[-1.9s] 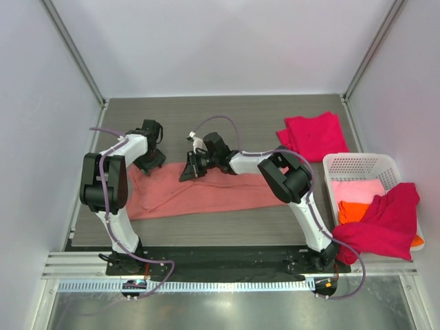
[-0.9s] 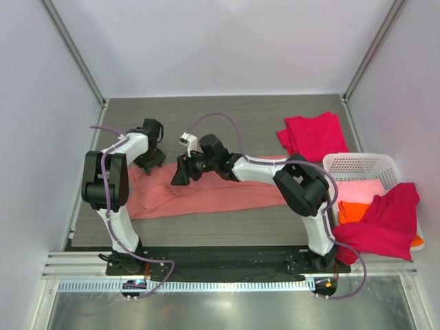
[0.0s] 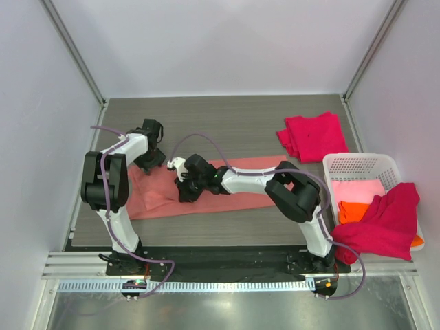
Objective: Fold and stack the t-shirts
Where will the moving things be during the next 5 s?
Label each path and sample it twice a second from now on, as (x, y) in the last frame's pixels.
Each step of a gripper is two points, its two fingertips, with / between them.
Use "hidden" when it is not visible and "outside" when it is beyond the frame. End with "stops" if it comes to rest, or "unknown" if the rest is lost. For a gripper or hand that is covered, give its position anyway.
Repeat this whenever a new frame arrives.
salmon pink t-shirt: (205, 188) (204, 189) (203, 189) (203, 189) (204, 185) (207, 179) (212, 179) stops
robot's left gripper: (149, 174)/(158, 165) (149, 173)/(158, 165) (147, 173)/(157, 164) (150, 176)/(162, 165) (159, 190)/(170, 180) (182, 151)/(191, 144) (214, 128)/(226, 120) (204, 128)/(220, 116) (183, 195)/(201, 187) (182, 226)/(197, 220) (179, 243)/(191, 237)
robot's right gripper: (181, 200)/(181, 200) (196, 224)/(201, 215) (186, 192)/(193, 188) (269, 182)/(269, 182) (275, 185)/(275, 185) (219, 218)/(219, 218) (201, 198)/(208, 197) (234, 187)/(248, 189) (235, 225)/(245, 225) (236, 243)/(246, 244) (239, 244)/(246, 245)

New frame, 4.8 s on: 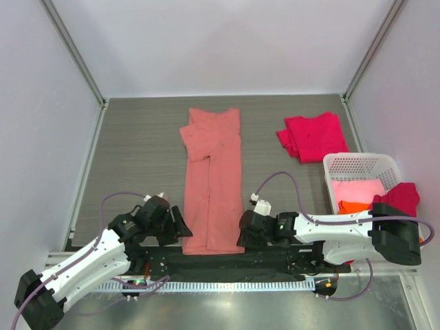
salmon pink t-shirt: (213, 179) (213, 179) (213, 176) (213, 171) (213, 157) (213, 152) stops
robot's left gripper: (179, 240)/(192, 234) (178, 248)/(187, 244) (186, 246)/(188, 245) (196, 222)/(197, 222) (191, 174)/(191, 174) (191, 155)/(191, 155) (188, 155)/(195, 145) (178, 178)/(188, 165) (180, 189)/(187, 180) (184, 191)/(189, 185) (190, 191)/(190, 191)
robot's right gripper: (238, 244)/(247, 245) (240, 243)/(244, 244) (241, 243)/(242, 243) (245, 206)/(245, 206) (245, 172)/(245, 172) (242, 157)/(243, 157) (235, 146)/(246, 148) (243, 173)/(255, 177) (237, 187)/(243, 190) (240, 190)/(240, 191) (240, 191)/(240, 191)

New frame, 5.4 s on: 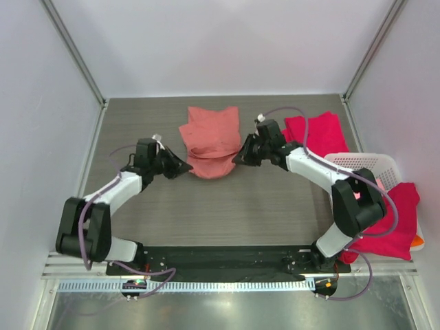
salmon pink t-shirt: (212, 142) (211, 157) (213, 166) (213, 154) (212, 146) (210, 142) (210, 143) (210, 145) (211, 146) (206, 146) (198, 145)
folded red t-shirt: (314, 137) (314, 137) (314, 137) (314, 137) (314, 137) (314, 137) (314, 137) (314, 137) (315, 137) (302, 142) (284, 149)
robot's left gripper: (192, 167)/(192, 167) (189, 199)/(189, 199) (192, 196)/(192, 195) (187, 163)/(188, 163) (185, 136)/(185, 136) (173, 139)/(183, 123) (169, 148)/(181, 135) (179, 138)/(186, 130) (189, 136)/(190, 134) (190, 136)/(190, 135) (183, 136)/(184, 136)
robot's right gripper: (234, 161)/(235, 162) (248, 191)/(248, 191) (251, 184)/(251, 184) (240, 140)/(240, 140) (233, 118)/(233, 118) (224, 110)/(238, 116) (229, 137)/(236, 140) (235, 148)/(249, 152) (275, 141)/(291, 143) (289, 148)/(301, 147) (289, 151)/(290, 151)

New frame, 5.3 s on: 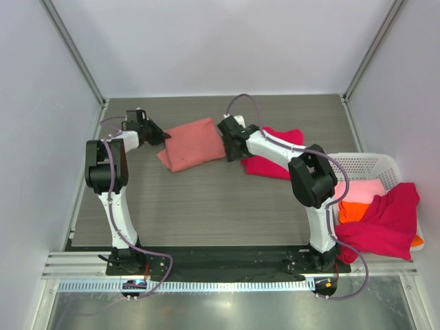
salmon pink t-shirt: (193, 144) (191, 144) (191, 144) (192, 144) (197, 143) (223, 147) (256, 156) (268, 151) (269, 151) (276, 150) (290, 146)
folded red t-shirt: (274, 153) (267, 155) (267, 155) (267, 155) (267, 155) (267, 154) (267, 154) (269, 151) (269, 150) (275, 148) (287, 144)
robot's left gripper: (170, 137)/(170, 136) (169, 134)/(169, 134) (170, 134)/(170, 134) (171, 134)/(171, 133) (180, 127)/(180, 127) (196, 127)/(196, 127) (239, 135)/(239, 135) (254, 127)/(255, 127) (232, 131)/(247, 123) (201, 142)/(218, 134) (186, 155)/(203, 146)
robot's right gripper: (236, 159)/(250, 156) (220, 124)/(236, 124) (208, 131)/(222, 132) (207, 125)/(208, 125) (212, 127)/(212, 127) (240, 127)/(240, 127) (290, 148)/(291, 148) (300, 141)/(301, 141) (291, 131)/(307, 141) (248, 150)/(258, 151) (237, 160)/(243, 160)

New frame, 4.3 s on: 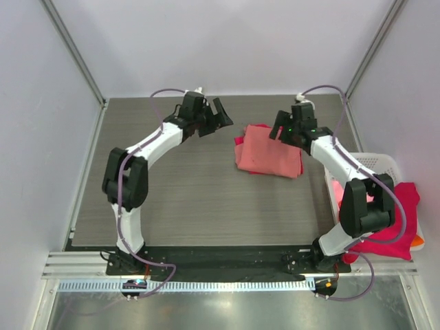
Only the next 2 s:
salmon pink t-shirt: (269, 151) (283, 148) (298, 144) (322, 139) (322, 138)
folded red t-shirt: (269, 150) (281, 146) (293, 142) (317, 135) (318, 135)
robot's left gripper: (216, 131)/(233, 123) (187, 152)/(204, 143) (185, 165)/(202, 156) (180, 171)/(198, 163) (170, 184)/(190, 178)
robot's right gripper: (271, 136)/(288, 141) (232, 154)/(239, 154) (259, 156)/(265, 157) (265, 154)/(287, 155) (260, 178)/(283, 177)

